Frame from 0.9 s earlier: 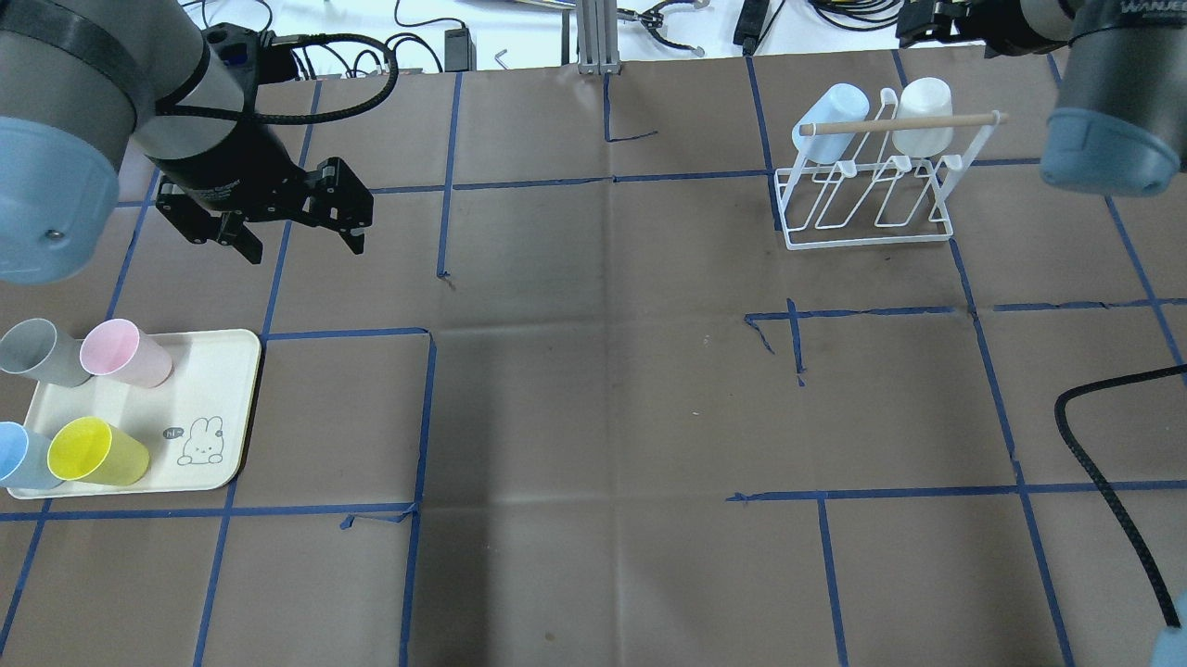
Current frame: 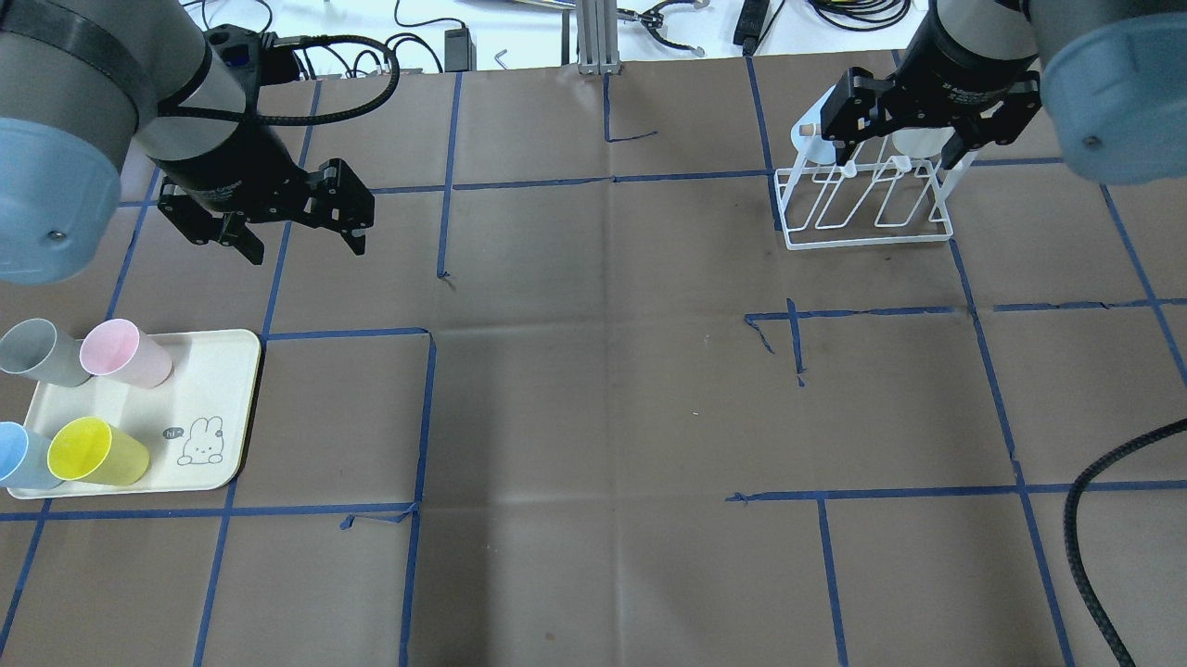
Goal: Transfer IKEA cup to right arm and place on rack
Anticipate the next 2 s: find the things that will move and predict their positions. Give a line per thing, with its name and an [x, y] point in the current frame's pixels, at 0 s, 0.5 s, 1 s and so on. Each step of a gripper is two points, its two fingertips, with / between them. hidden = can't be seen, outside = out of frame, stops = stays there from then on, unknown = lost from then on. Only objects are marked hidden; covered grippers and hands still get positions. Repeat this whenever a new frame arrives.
robot's right gripper: [842, 160]/[939, 164] [842, 188]/[947, 189] [835, 201]/[940, 202] stops

